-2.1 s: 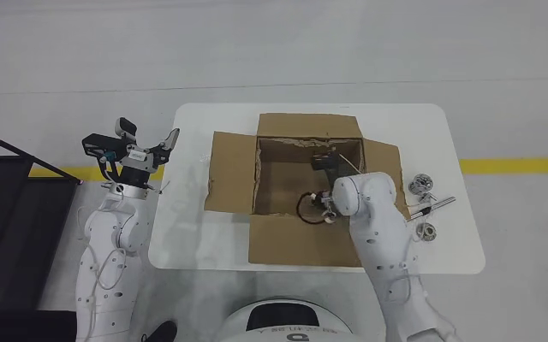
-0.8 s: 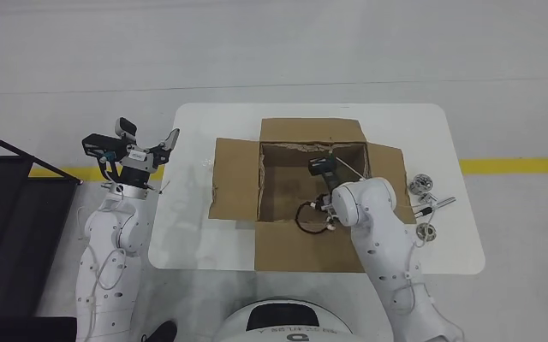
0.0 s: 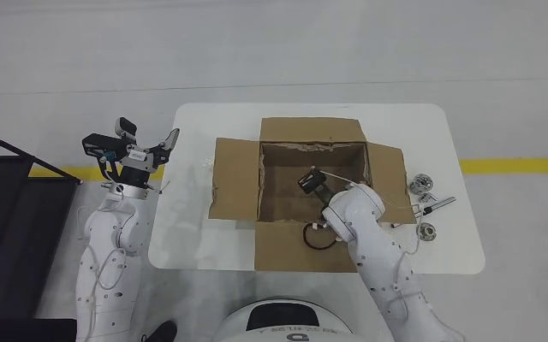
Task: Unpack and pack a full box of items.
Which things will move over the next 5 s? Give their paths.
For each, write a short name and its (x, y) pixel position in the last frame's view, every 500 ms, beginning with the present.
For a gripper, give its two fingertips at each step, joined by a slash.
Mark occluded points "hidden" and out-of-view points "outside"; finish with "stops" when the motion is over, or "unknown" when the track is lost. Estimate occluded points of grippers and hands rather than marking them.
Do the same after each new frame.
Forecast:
cardboard box: (313, 188) (313, 188) (313, 188) (318, 190) (321, 191) stops
robot's right gripper: (317, 219)/(355, 190) (320, 218)/(350, 183) (314, 219)/(337, 184) (336, 227)/(358, 191) (342, 219)/(354, 199) (340, 206)/(341, 206) (341, 222)/(363, 196) (341, 214)/(357, 198) (340, 211)/(348, 202) (338, 207)/(339, 207) (340, 202)/(340, 202)

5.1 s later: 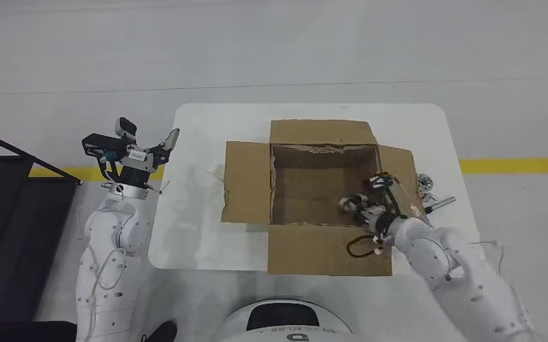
cardboard box: (324, 192) (358, 203) (356, 201) (356, 201) (356, 201) (329, 198) (301, 196) (290, 195) (287, 194) stops
small metal ring: (345, 203) (369, 212) (376, 209) (420, 219) (448, 202) (402, 193) (356, 185) (361, 190) (372, 199) (390, 194) (397, 199)
robot's right gripper: (348, 202)/(348, 202) (369, 209)/(369, 209) (372, 204)/(372, 204) (413, 212)/(413, 212) (442, 195)/(442, 196) (392, 190)/(392, 190) (339, 186)/(339, 187) (379, 186)/(379, 186) (356, 201)/(356, 201) (395, 192)/(396, 192) (396, 199)/(396, 199)

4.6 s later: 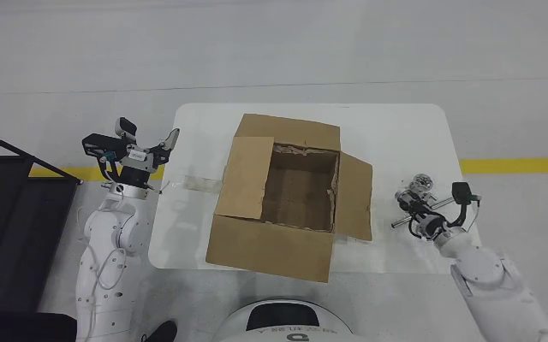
cardboard box: (285, 192) (285, 192) (285, 192) (285, 192) (285, 192) (283, 189) (279, 185) (275, 180) stops
small metal ring: (402, 195) (396, 200) (394, 196) (391, 193) (383, 193) stops
robot's right gripper: (402, 194)/(403, 194) (397, 200)/(397, 201) (402, 204)/(403, 204) (401, 191)/(409, 200) (409, 226)/(403, 215) (392, 252)/(385, 227) (339, 277)/(346, 248) (313, 236)/(332, 217) (348, 211)/(362, 199) (373, 194)/(394, 195) (369, 189)/(404, 197)

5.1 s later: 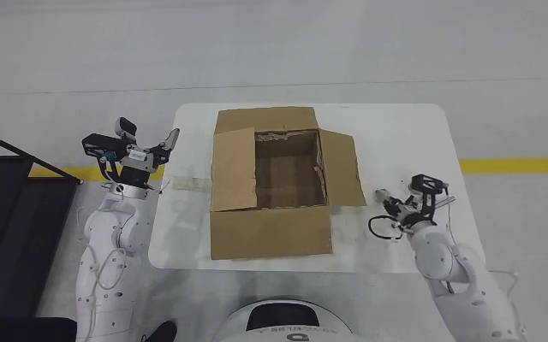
robot's right gripper: (374, 191)/(408, 200) (380, 193)/(400, 199) (380, 190)/(399, 196) (383, 190)/(400, 196) (389, 193)/(391, 194) (391, 180)/(392, 180) (390, 190)/(391, 190) stops

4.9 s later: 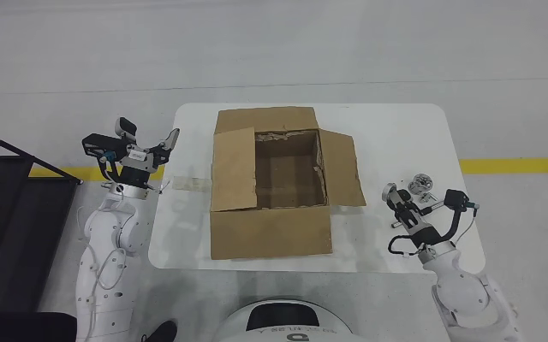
small metal ring: (389, 192) (389, 192) (339, 172) (315, 171) (299, 176) (282, 180) (285, 182) stops
robot's left gripper: (123, 120)/(180, 132) (123, 120)/(180, 132) (123, 120)/(180, 132) (123, 120)/(180, 132) (123, 120)/(180, 132) (123, 120)/(180, 132) (123, 120)/(180, 132) (80, 119)/(141, 121) (133, 121)/(187, 137) (141, 132)/(192, 152) (165, 130)/(207, 154)
robot's right gripper: (391, 190)/(391, 190) (391, 190)/(391, 190) (347, 170)/(347, 170) (319, 158)/(320, 158) (281, 169)/(281, 169) (259, 174)/(280, 171) (224, 176)/(275, 169) (198, 198)/(251, 178) (186, 198)/(238, 178) (192, 182)/(251, 167) (250, 167)/(309, 165)

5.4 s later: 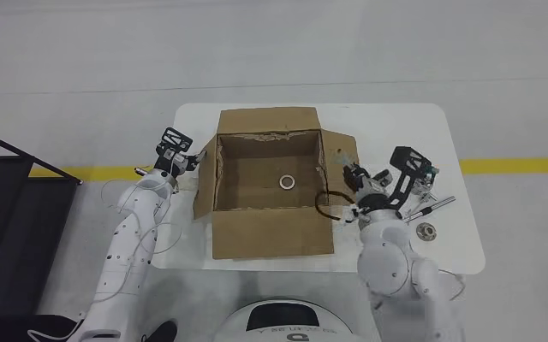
metal rod with black band: (423, 212) (423, 212) (423, 212) (423, 212) (423, 212) (423, 212) (423, 214) (428, 214) (429, 201) (413, 197) (366, 182)
robot's right gripper: (336, 149)/(378, 173) (365, 162)/(401, 191) (416, 178)/(443, 208) (421, 200)/(437, 217) (418, 199)/(434, 214) (421, 200)/(435, 213) (424, 204)/(430, 210) (433, 208)/(435, 210) (446, 193)/(447, 196) (408, 186)/(407, 188) (384, 177)/(384, 179)

